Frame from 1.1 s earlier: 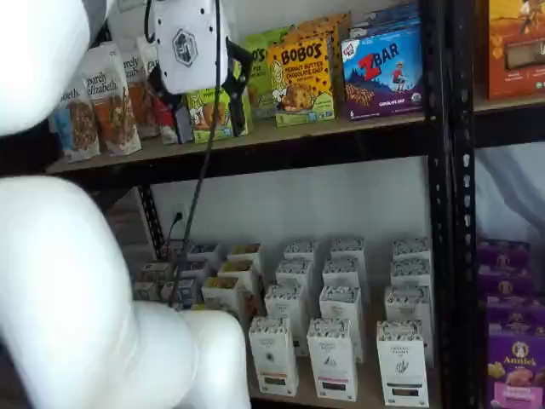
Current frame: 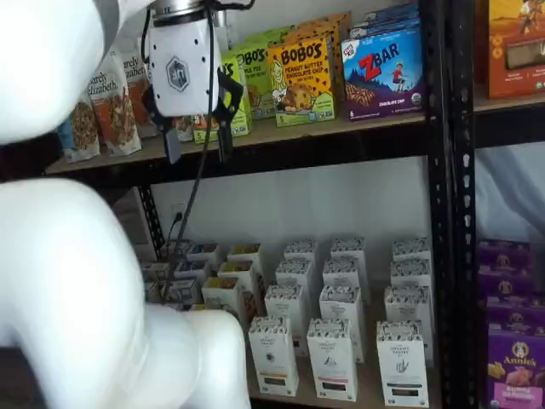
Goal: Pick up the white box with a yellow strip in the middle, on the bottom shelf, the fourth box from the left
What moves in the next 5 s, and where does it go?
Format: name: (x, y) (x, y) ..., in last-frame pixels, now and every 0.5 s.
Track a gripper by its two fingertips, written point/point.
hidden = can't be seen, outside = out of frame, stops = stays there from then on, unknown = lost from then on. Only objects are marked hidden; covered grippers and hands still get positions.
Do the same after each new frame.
gripper: (174, 152)/(223, 151) (181, 169)/(228, 167) (187, 190)/(231, 190) (189, 209)/(230, 209) (184, 225)/(223, 226) (192, 237)/(229, 237) (204, 252)/(239, 252) (215, 267)/(249, 268) (223, 278)/(256, 280) (228, 287)/(260, 289) (234, 294)/(266, 295)

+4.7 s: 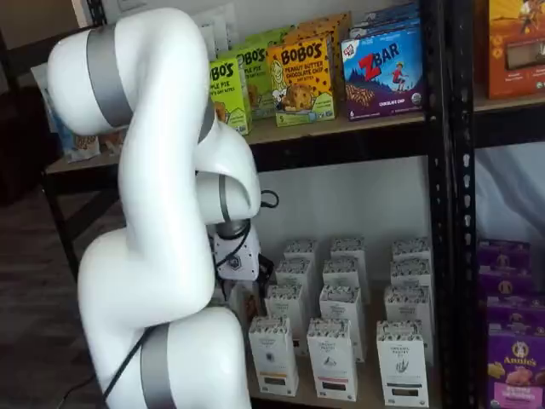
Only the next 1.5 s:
gripper: (231, 290)/(263, 291) (235, 296)/(267, 298) (240, 301)/(270, 302) (248, 301)/(278, 302)

